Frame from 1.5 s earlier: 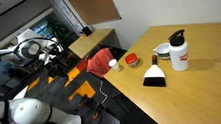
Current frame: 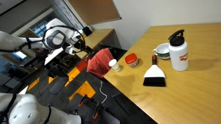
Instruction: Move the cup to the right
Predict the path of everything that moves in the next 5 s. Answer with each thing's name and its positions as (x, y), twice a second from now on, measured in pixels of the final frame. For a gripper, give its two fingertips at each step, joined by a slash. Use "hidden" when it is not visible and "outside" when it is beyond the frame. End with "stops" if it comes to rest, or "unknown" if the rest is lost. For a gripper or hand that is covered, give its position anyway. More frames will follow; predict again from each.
white paper cup: (115, 65) (115, 65) (115, 65) (115, 65) (115, 65) (115, 65) (115, 65) (117, 65) (124, 68) (133, 73) (151, 77)
gripper: (95, 54)/(90, 53) (106, 60)/(101, 58) (107, 60)/(101, 58) (111, 64)/(105, 61) (116, 65)/(111, 62) (118, 67)/(114, 64) (117, 66)/(117, 65) (118, 65)/(118, 65) (122, 67)/(122, 67) (132, 75)/(132, 75) (148, 83)/(148, 83)

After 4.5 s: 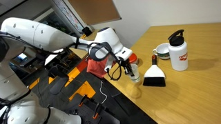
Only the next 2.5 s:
white paper cup: (134, 73) (153, 77) (169, 78) (180, 77) (185, 76) (185, 76)
gripper: (133, 75)/(133, 75) (150, 84)/(150, 83) (166, 82)/(166, 82) (178, 83)/(178, 82) (183, 78)/(183, 78) (183, 78)/(183, 70)

